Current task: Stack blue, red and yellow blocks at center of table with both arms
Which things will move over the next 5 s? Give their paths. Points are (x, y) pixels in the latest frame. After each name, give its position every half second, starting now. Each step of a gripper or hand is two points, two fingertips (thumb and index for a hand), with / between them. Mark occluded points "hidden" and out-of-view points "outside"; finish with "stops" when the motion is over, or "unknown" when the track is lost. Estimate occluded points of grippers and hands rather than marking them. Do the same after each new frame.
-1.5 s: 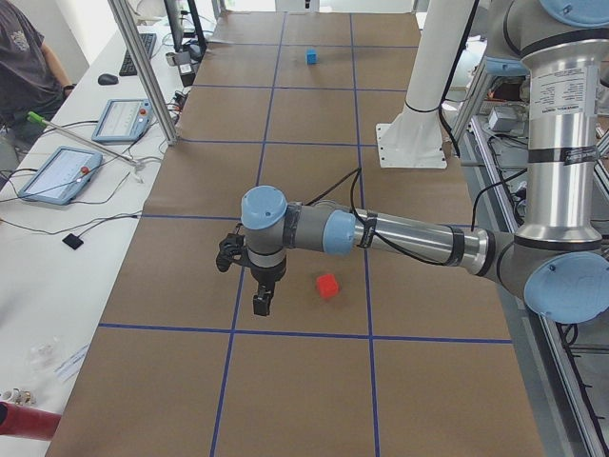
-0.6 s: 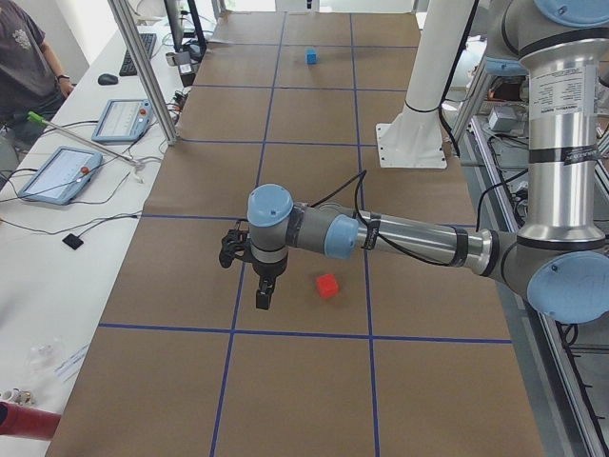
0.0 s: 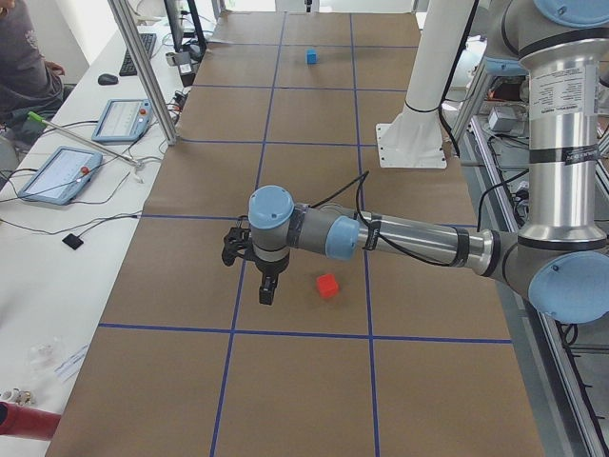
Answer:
blue block: (311, 57) (311, 57) (311, 57) (311, 57) (311, 57) (311, 57) (308, 56) (292, 67) (282, 86) (283, 106) (283, 125)
human hand on the left: outside outside outside (12, 108)/(7, 115) (46, 92)/(50, 99) (48, 81)/(55, 90) (51, 86)/(58, 93) stops
human hand on the right: (57, 73)/(65, 73) (59, 70)/(67, 70) (61, 66)/(69, 66) (64, 63)/(71, 63) (56, 86)/(61, 93) (50, 84)/(54, 93) stops
robot's right gripper: (309, 22)/(307, 16) (307, 45)/(306, 37) (305, 55)/(305, 47) (307, 59)/(307, 50) (311, 60)/(311, 51) (312, 63)/(312, 54) (307, 64)/(308, 59) (289, 66)/(290, 62) (276, 111)/(280, 106) (277, 137)/(281, 130) (281, 141)/(285, 134)

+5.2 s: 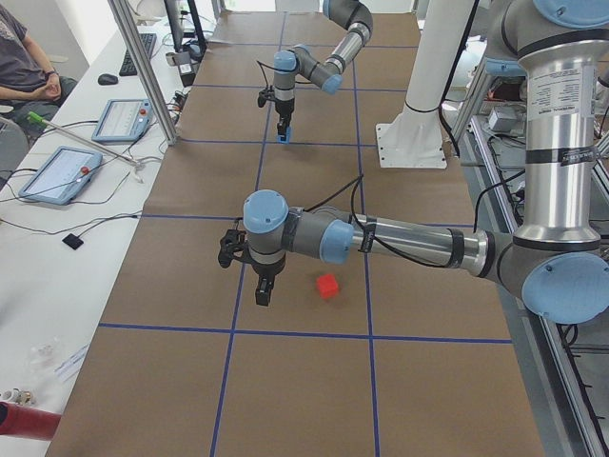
red block: (327, 286) (327, 286) (327, 286) (327, 286) (327, 286) (327, 286) (324, 276) (316, 257) (308, 237) (299, 200) (290, 156)
human hand on the right: (50, 87)/(53, 97) (50, 88)/(53, 98) (50, 87)/(53, 98) (50, 87)/(53, 97) (50, 87)/(53, 97) (50, 87)/(53, 97) (50, 87)/(53, 97) (50, 87)/(53, 97) (50, 87)/(53, 97) (49, 80)/(54, 89) (49, 71)/(56, 77)
robot's left gripper: (265, 300)/(273, 269) (263, 294)/(271, 264) (260, 271)/(266, 245) (290, 290)/(290, 264) (312, 294)/(305, 268) (325, 301)/(316, 276) (329, 298)/(321, 274) (330, 297)/(323, 279) (318, 262)/(314, 248) (294, 179)/(293, 168) (284, 133)/(285, 124)
robot's right gripper: (285, 144)/(287, 137) (288, 146)/(290, 135) (283, 127)/(287, 116) (284, 113)/(287, 103) (285, 113)/(288, 103) (286, 114)/(289, 104) (285, 114)/(288, 104) (286, 113)/(289, 103) (288, 99)/(291, 90) (288, 82)/(289, 72) (289, 65)/(288, 55)

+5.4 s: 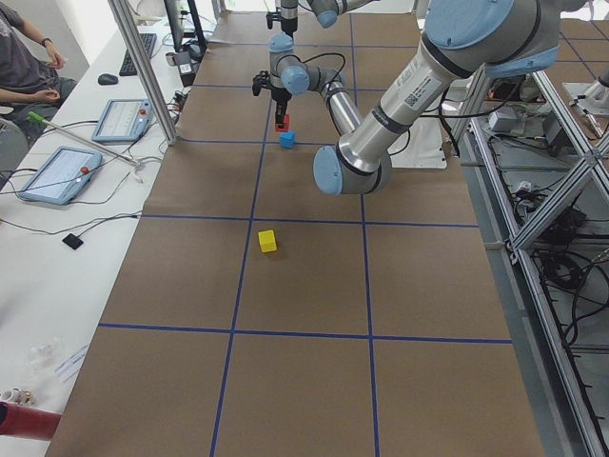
human hand on the right: (49, 64)/(57, 69) (53, 68)/(61, 73) (58, 73)/(65, 77) (63, 77)/(69, 81) (63, 77)/(69, 81) (63, 77)/(69, 81) (63, 77)/(69, 81) (63, 77)/(69, 81) (63, 77)/(69, 81) (63, 77)/(69, 81) outside

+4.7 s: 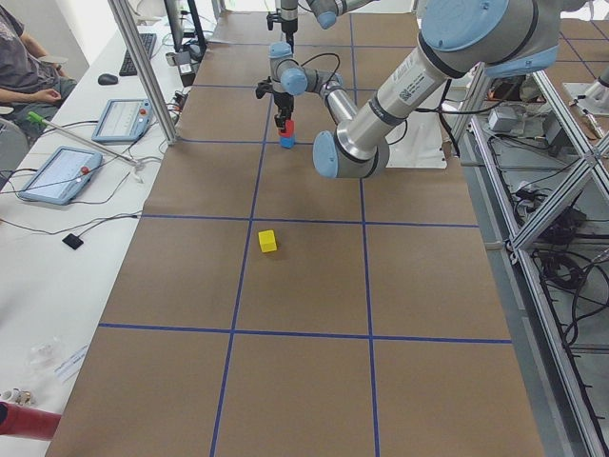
robot's left gripper: (284, 134)/(289, 126) (284, 134)/(289, 127) (284, 134)/(289, 127) (284, 133)/(288, 126) (283, 134)/(290, 122) (283, 129)/(291, 117) (283, 143)/(290, 130) (275, 207)/(282, 190) (272, 244)/(273, 224) (271, 247)/(269, 227) (267, 249)/(266, 230)

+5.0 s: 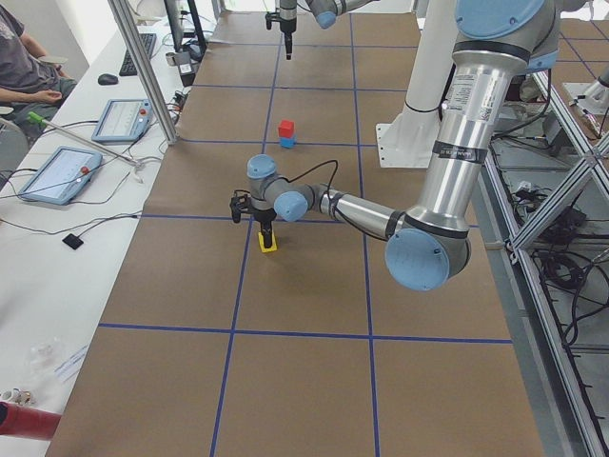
yellow block: (267, 241) (266, 215) (268, 187) (276, 154) (284, 121) stops
robot's left gripper: (267, 249)/(266, 230) (268, 231)/(266, 220) (270, 151)/(269, 141) (279, 118)/(281, 109) (284, 122)/(287, 115) stops
robot's right gripper: (289, 62)/(287, 52) (288, 61)/(287, 51) (288, 59)/(287, 49) (289, 53)/(289, 44) (293, 52)/(293, 43) stops

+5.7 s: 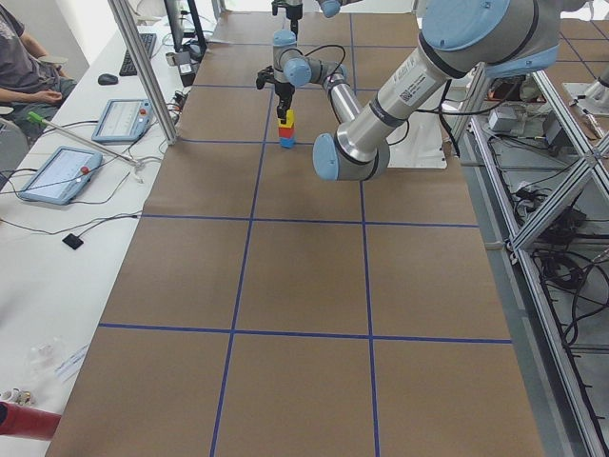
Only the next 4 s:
robot's left gripper: (284, 125)/(287, 116) (283, 123)/(289, 109) (282, 131)/(288, 116) (273, 190)/(284, 173) (256, 263)/(267, 238) (252, 299)/(260, 268) (255, 306)/(263, 274) (252, 308)/(259, 276) (252, 313)/(259, 280)
robot's right gripper: (294, 51)/(294, 42) (294, 50)/(294, 42) (292, 44)/(293, 36) (290, 33)/(291, 25) (292, 29)/(293, 22) (295, 23)/(294, 16) (294, 18)/(295, 11) (293, 17)/(294, 10) (289, 16)/(290, 8)

